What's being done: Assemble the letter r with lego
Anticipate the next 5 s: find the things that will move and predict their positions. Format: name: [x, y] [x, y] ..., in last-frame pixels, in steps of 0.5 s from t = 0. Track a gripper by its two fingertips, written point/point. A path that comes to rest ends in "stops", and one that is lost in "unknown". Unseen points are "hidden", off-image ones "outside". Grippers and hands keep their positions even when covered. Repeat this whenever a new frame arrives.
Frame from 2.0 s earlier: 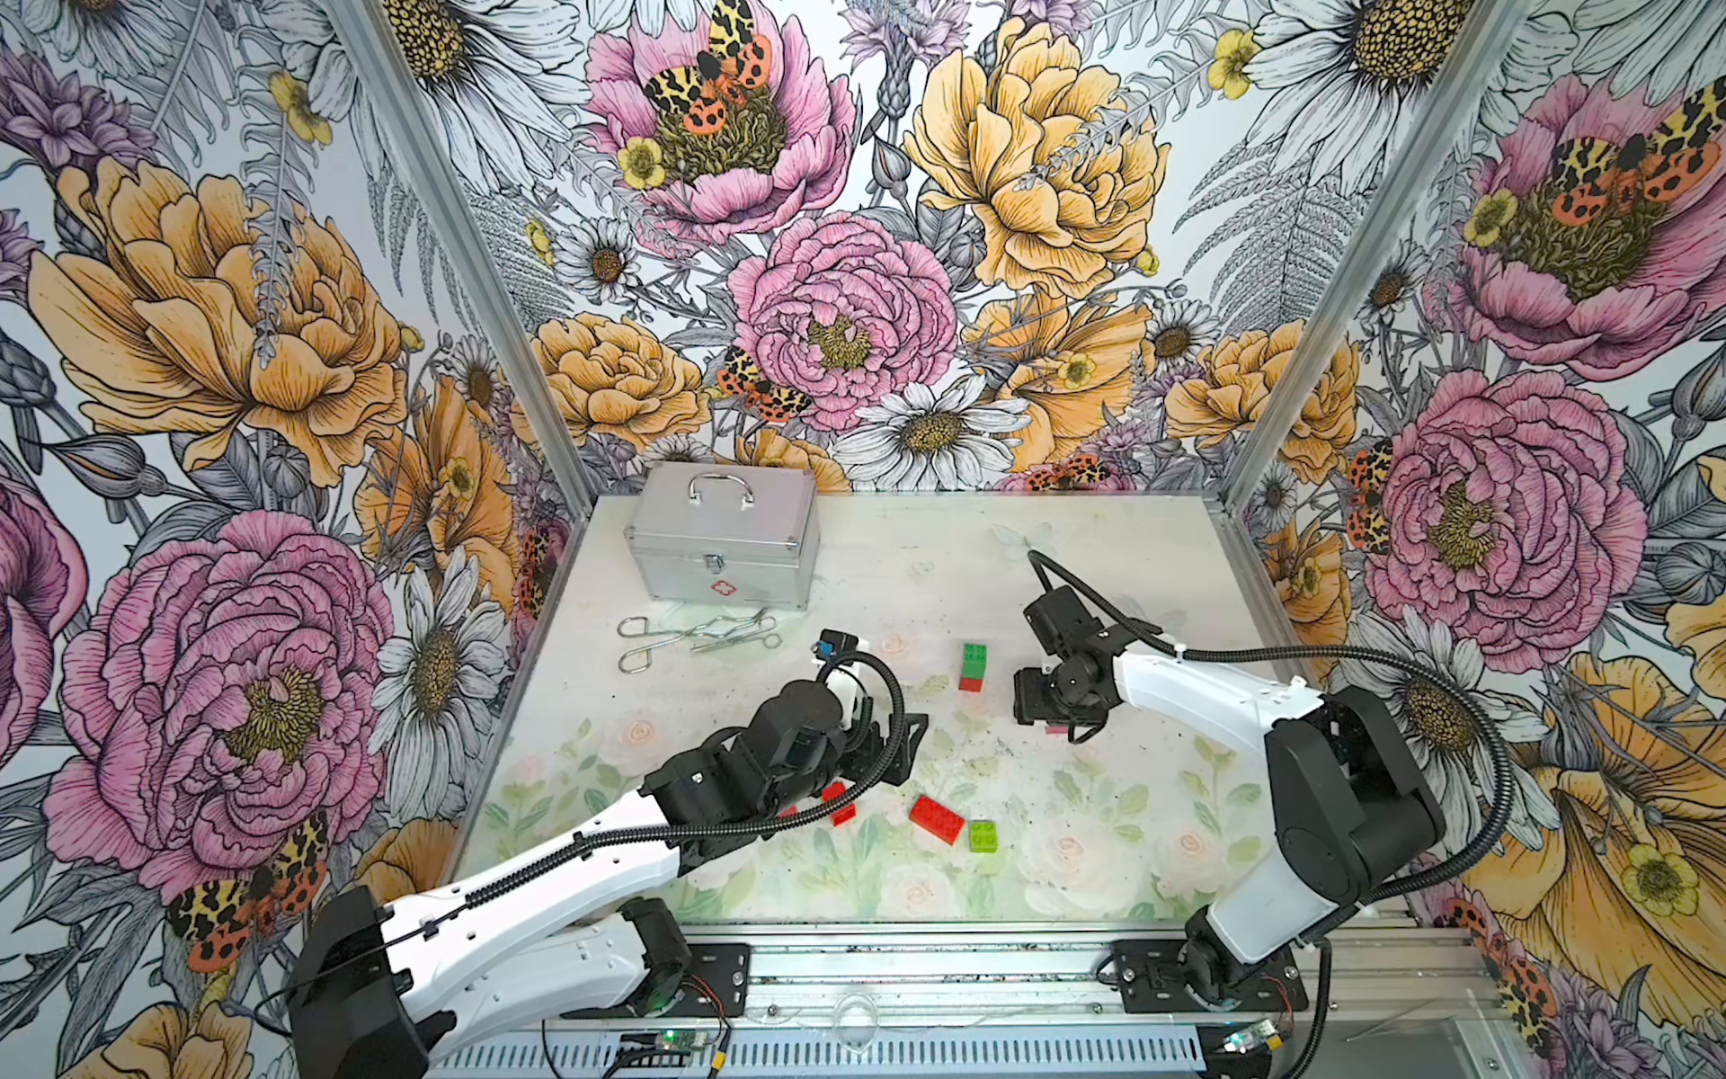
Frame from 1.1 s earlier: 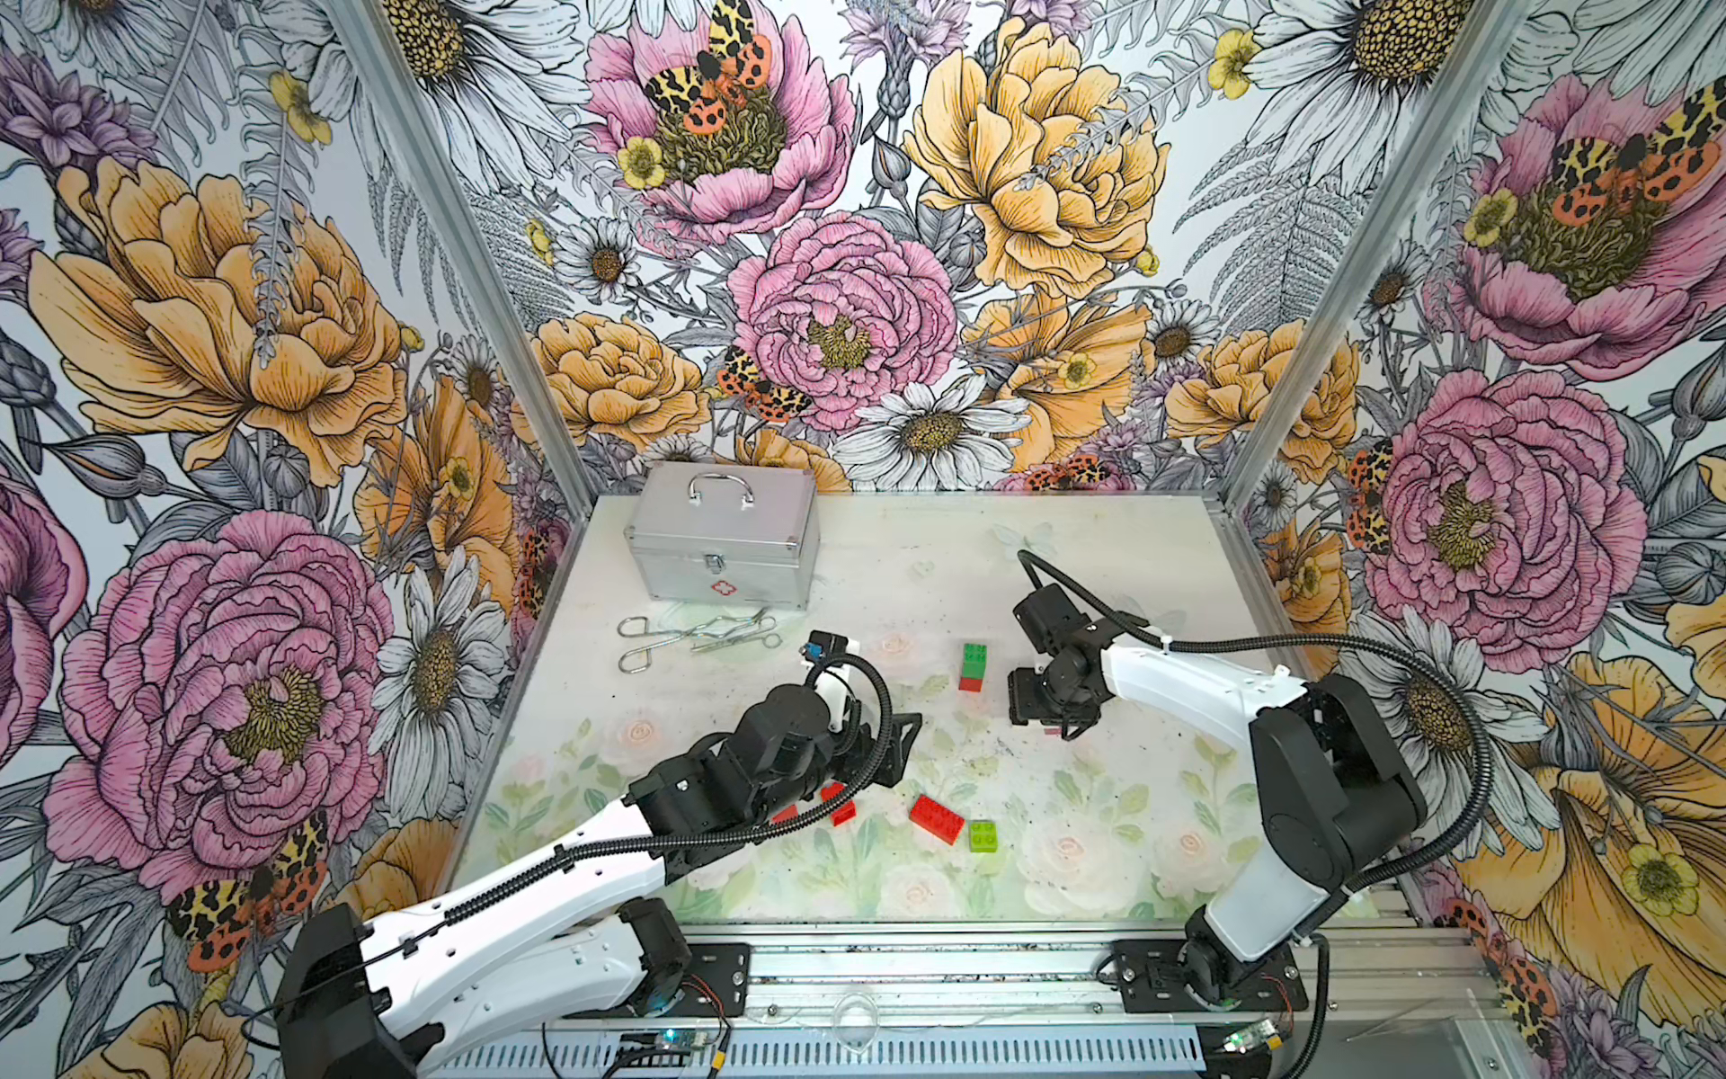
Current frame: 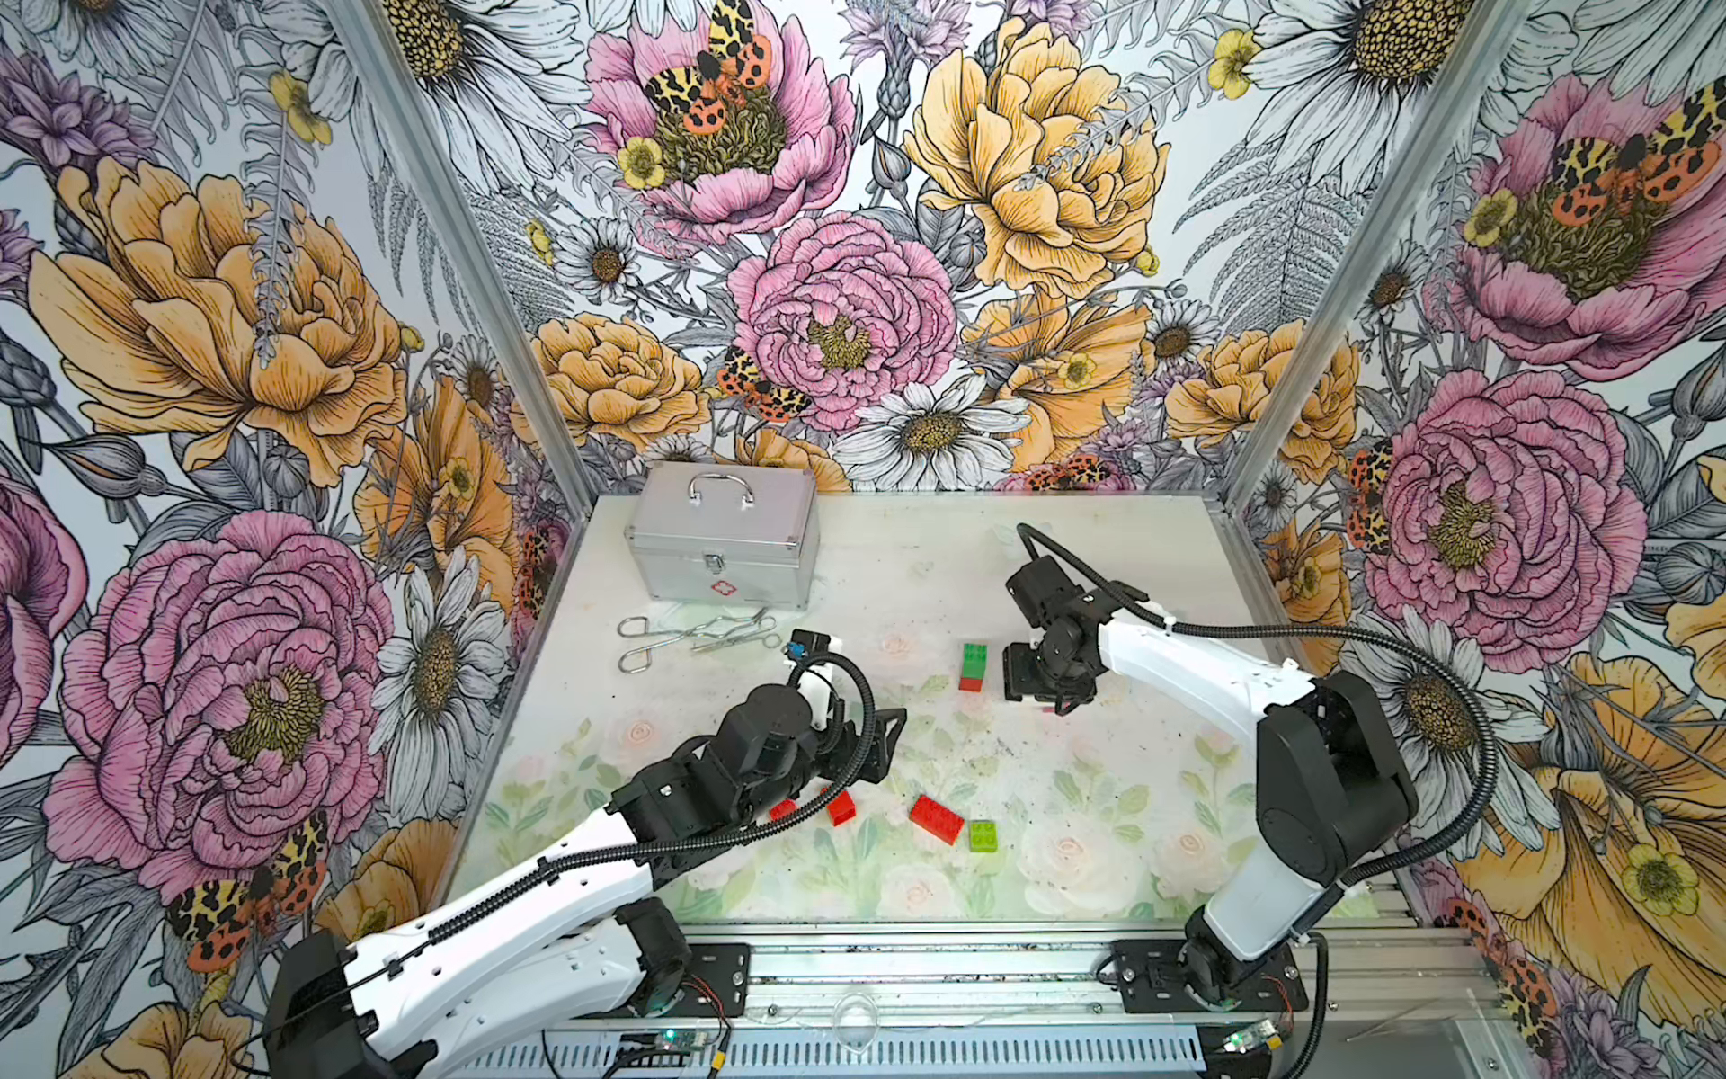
white and pink lego piece: [1036, 691] [1006, 655] stops
robot's left gripper: [836, 697]/[904, 715] [807, 683]/[872, 696] stops
robot's right gripper: [1010, 691]/[1053, 693] [977, 648]/[1021, 652] stops

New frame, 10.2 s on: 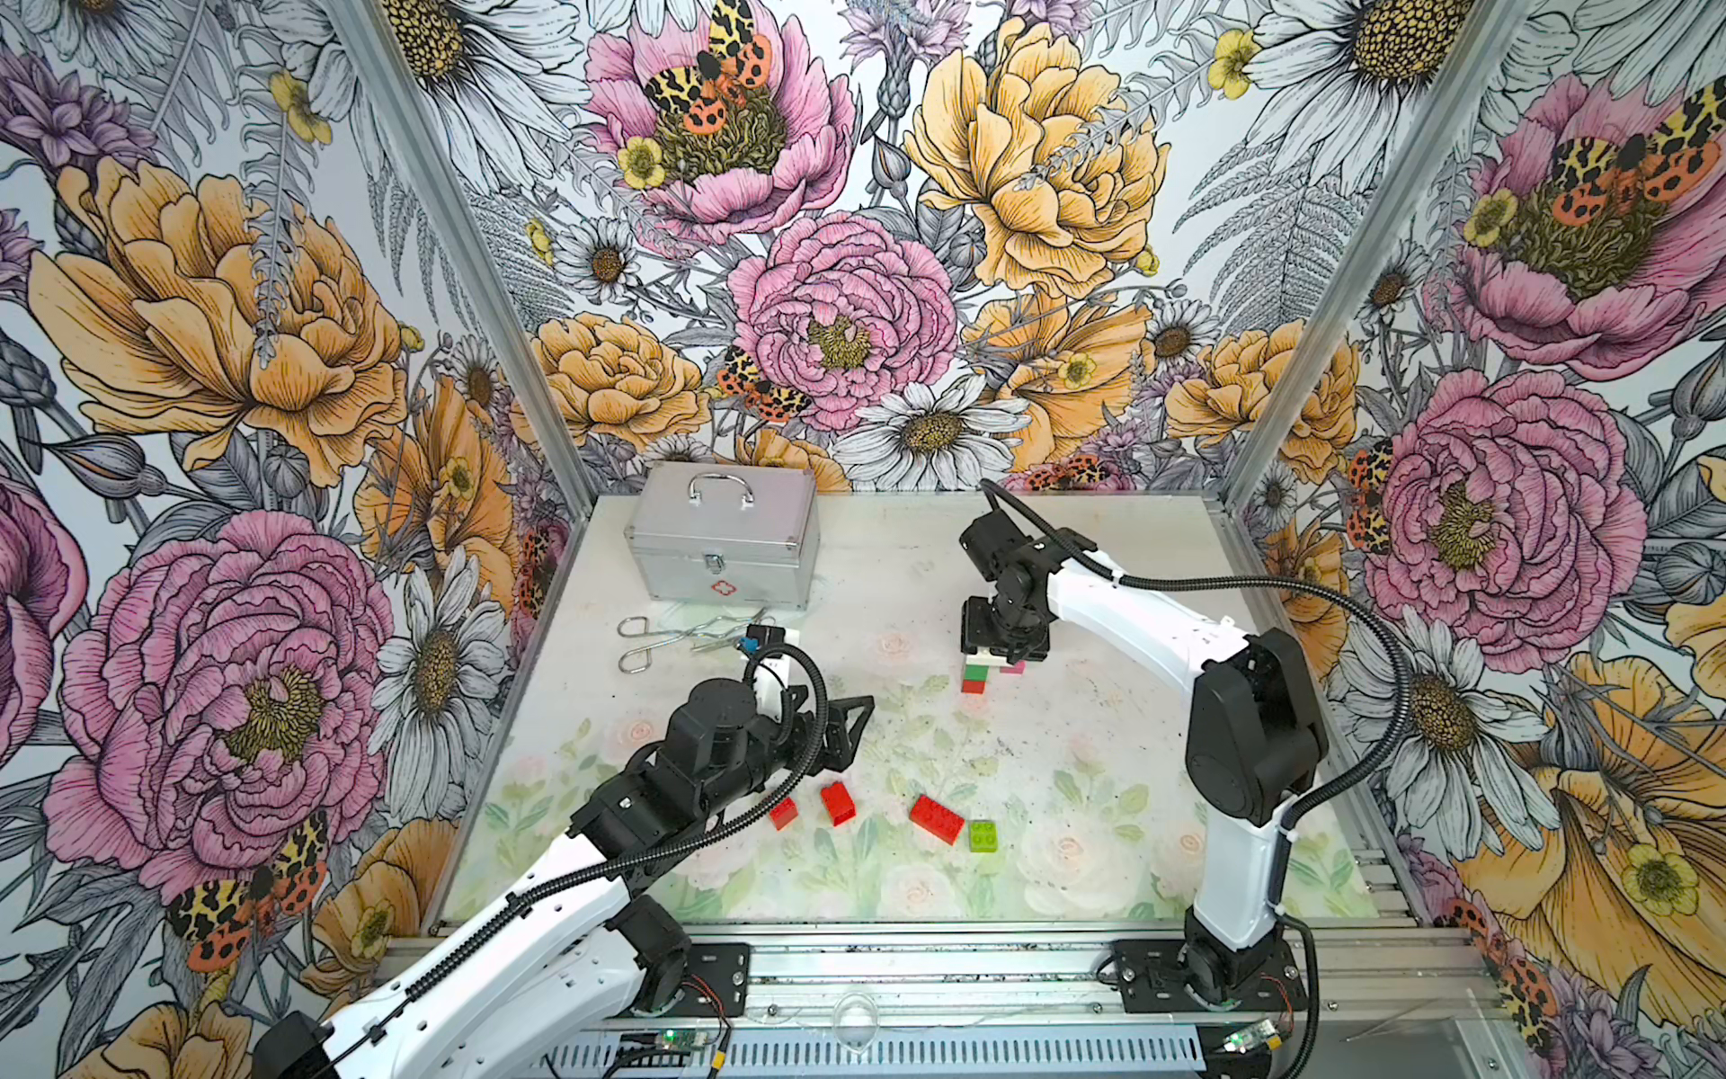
green and red lego stack: [974, 672] [974, 672] [972, 668] [981, 678] [1009, 711] [1052, 761] [1049, 766] [1051, 738] [1052, 734] [1052, 734] hidden
white and pink lego piece: [998, 658] [998, 658] [994, 654] [1001, 663] [1029, 691] [1073, 731] [1067, 728] [1067, 705] hidden hidden hidden
robot's left gripper: [809, 690]/[871, 703] [809, 690]/[871, 702] [810, 695]/[872, 707] [810, 695]/[872, 707] [809, 694]/[871, 706] [814, 695]/[876, 710] [815, 695]/[877, 710] [811, 692]/[874, 707] [803, 690]/[866, 705] [817, 712]/[880, 728] [812, 757]/[880, 768]
robot's right gripper: [971, 649]/[1013, 654] [970, 651]/[1013, 656] [966, 650]/[1008, 655] [964, 645]/[1006, 649] [1010, 692]/[1056, 692] [1042, 727]/[1088, 728] [1035, 729]/[1080, 730] [1032, 689]/[1088, 692] [1043, 702]/[1103, 708] [1025, 758]/[1087, 765] [983, 777]/[1034, 777]

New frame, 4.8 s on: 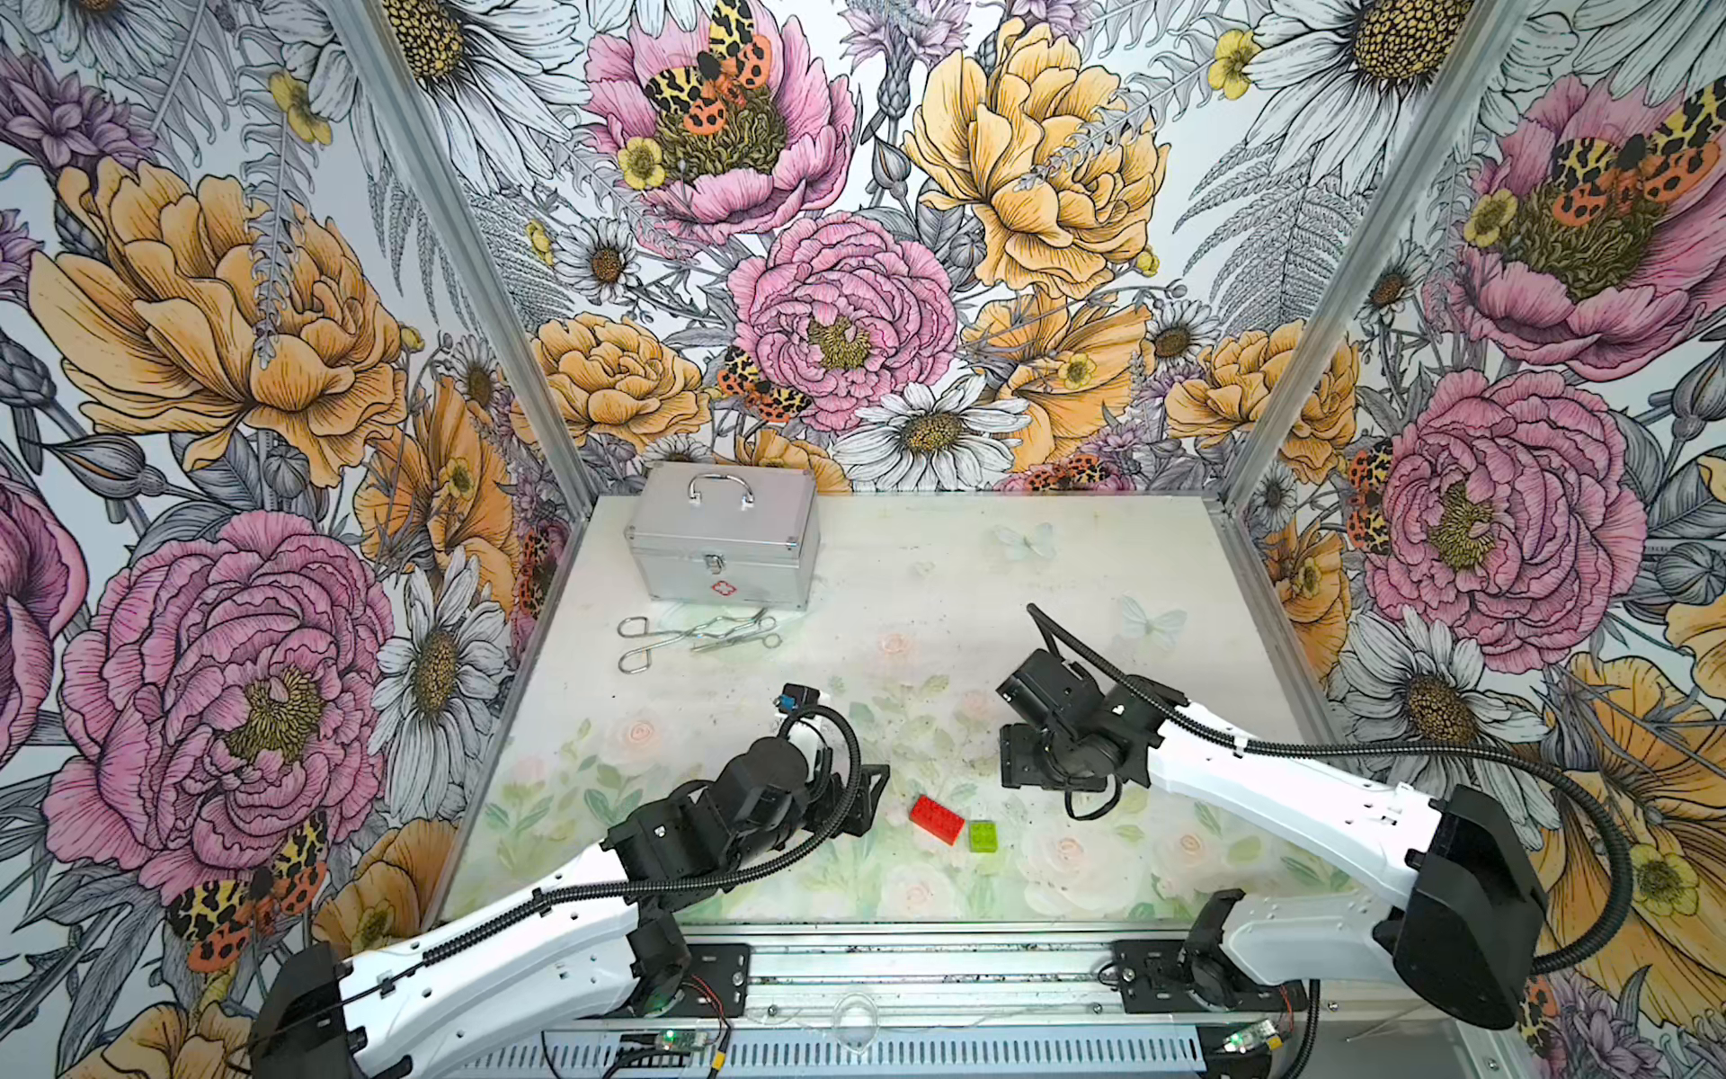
robot's left gripper: [821, 755]/[886, 771] [782, 772]/[853, 770] [751, 810]/[816, 788] [745, 808]/[796, 785] [764, 807]/[796, 792] [779, 762]/[801, 752] [854, 693]/[875, 688] [865, 690]/[899, 684] [862, 687]/[909, 678] [813, 809]/[867, 793] [812, 808]/[865, 788]
robot's right gripper: [1004, 766]/[1057, 769] [955, 768]/[1013, 766] [958, 741]/[1016, 741] [974, 736]/[1032, 736] [979, 737]/[1036, 738] [993, 729]/[1049, 732] [1024, 737]/[1080, 745] [1033, 740]/[1090, 751] [1035, 736]/[1093, 748] [1034, 744]/[1094, 752] [1038, 756]/[1099, 763]

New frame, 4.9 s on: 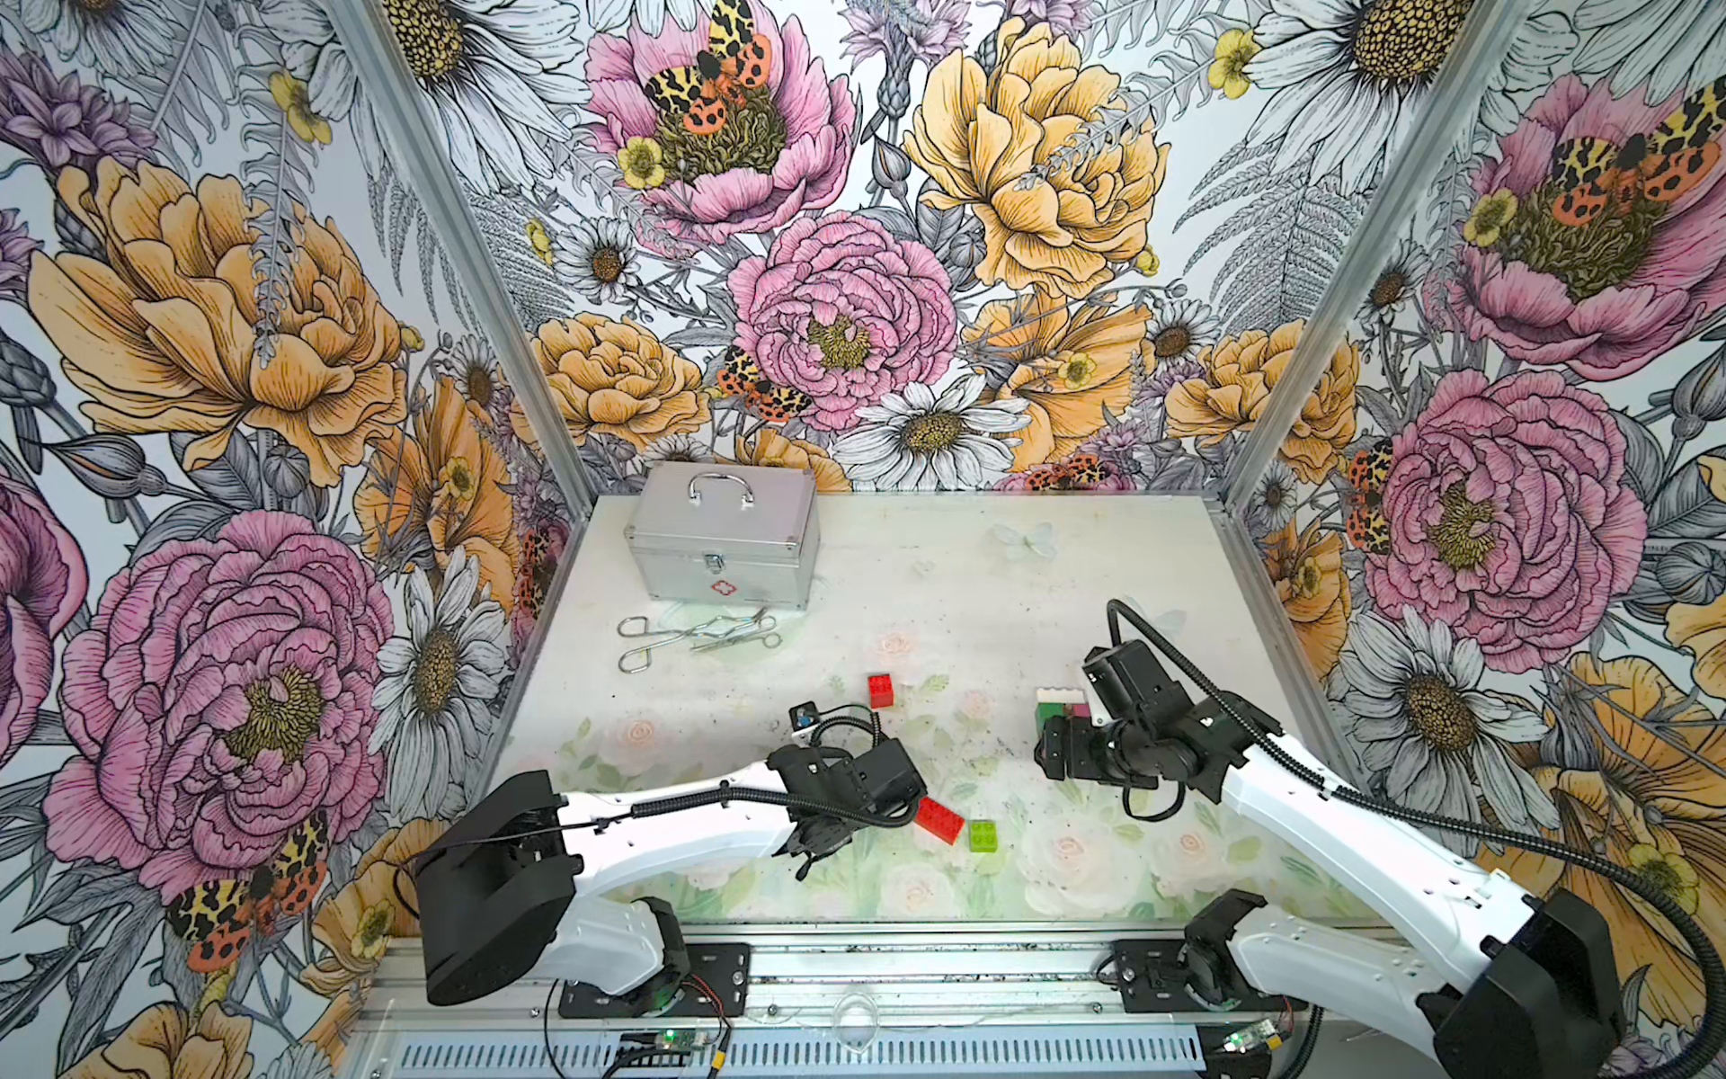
red lego brick: hidden hidden hidden [913, 752] [939, 744] [950, 741] [952, 734] [952, 725] [956, 722] [957, 717] [944, 704]
robot's left gripper: [810, 807]/[865, 788] [831, 807]/[864, 795] [833, 791]/[856, 786] [899, 757]/[920, 764] [927, 745]/[943, 754] [933, 740]/[947, 752] [932, 734]/[947, 747] [933, 724]/[948, 737] [940, 721]/[954, 735] [912, 717]/[956, 757] [788, 733]/[848, 739]
robot's right gripper: [1038, 755]/[1098, 762] [1038, 759]/[1099, 766] [1022, 749]/[1082, 754] [975, 722]/[1023, 728] [951, 720]/[990, 729] [943, 716]/[972, 726] [940, 714]/[965, 725] [942, 718]/[964, 728] [942, 719]/[960, 727] [954, 707]/[970, 711] [942, 694]/[963, 692]

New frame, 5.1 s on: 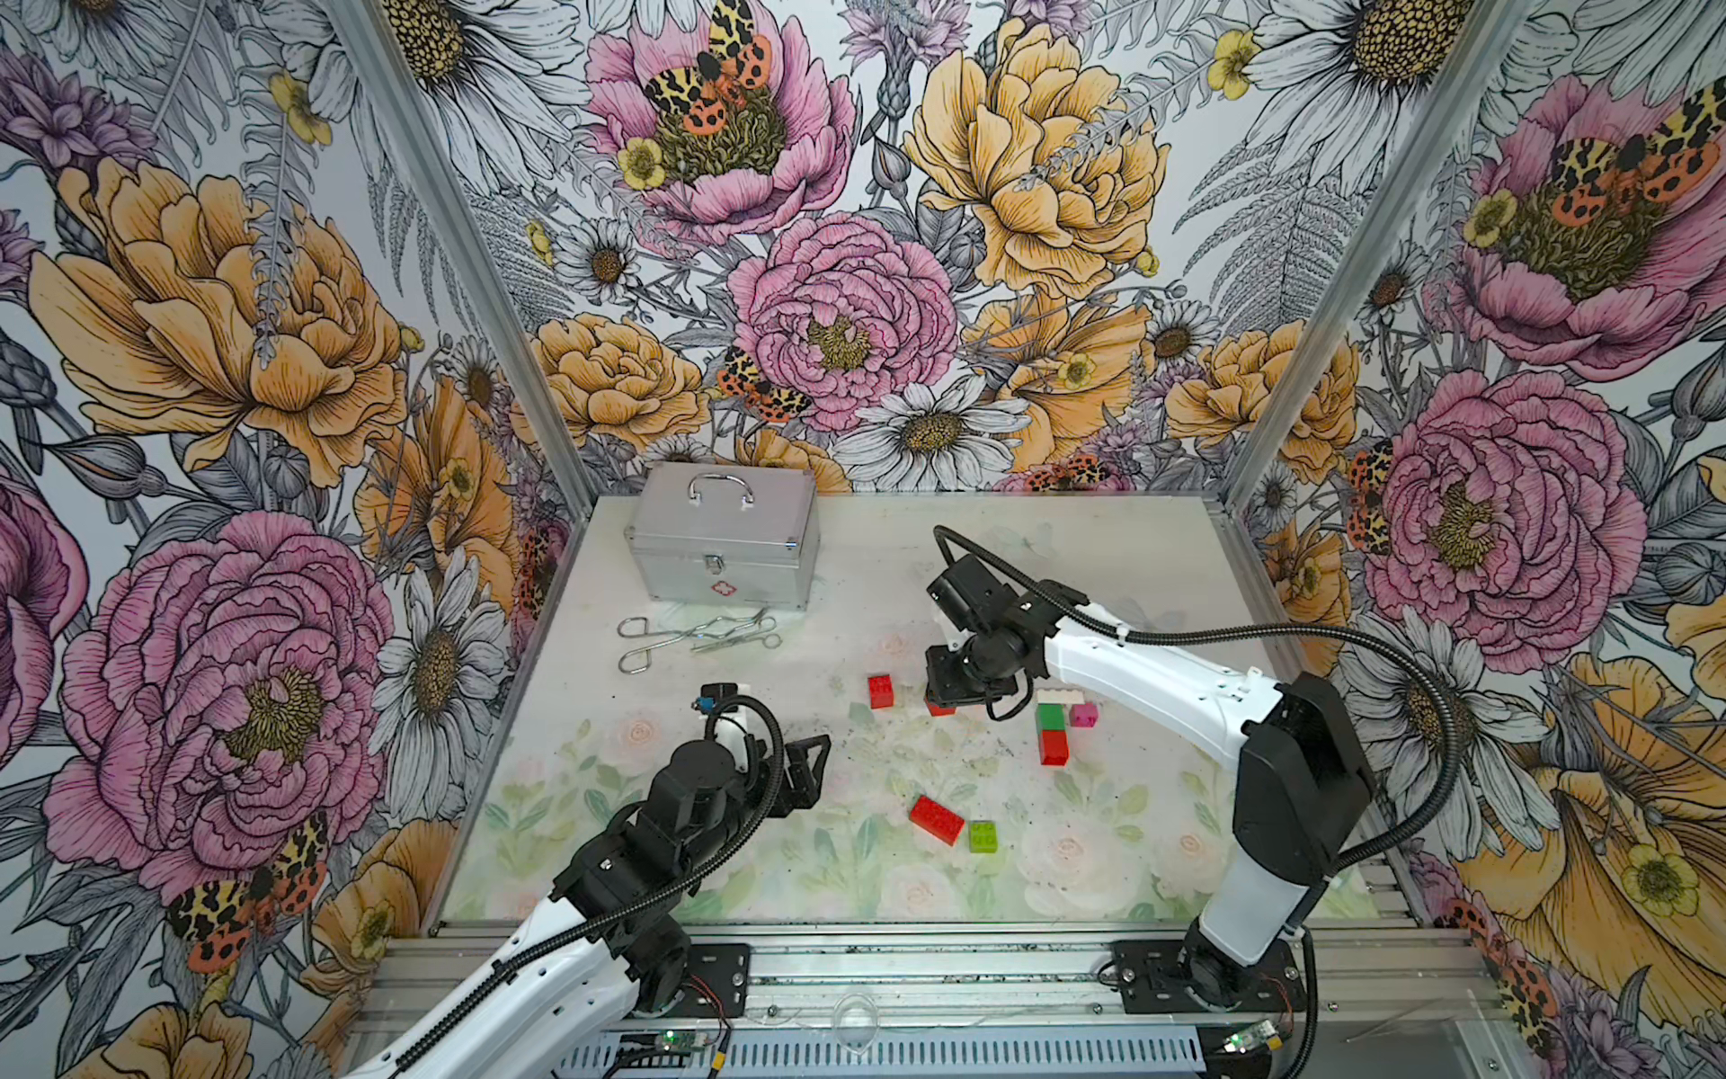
red lego brick: [941, 701] [921, 693] [900, 685] [879, 677] stops
robot's left gripper: [766, 744]/[827, 741] [716, 783]/[783, 759] [735, 775]/[804, 755] [739, 770]/[808, 752] stops
robot's right gripper: [933, 693]/[954, 691] [887, 670]/[908, 668] [877, 670]/[899, 667] stops

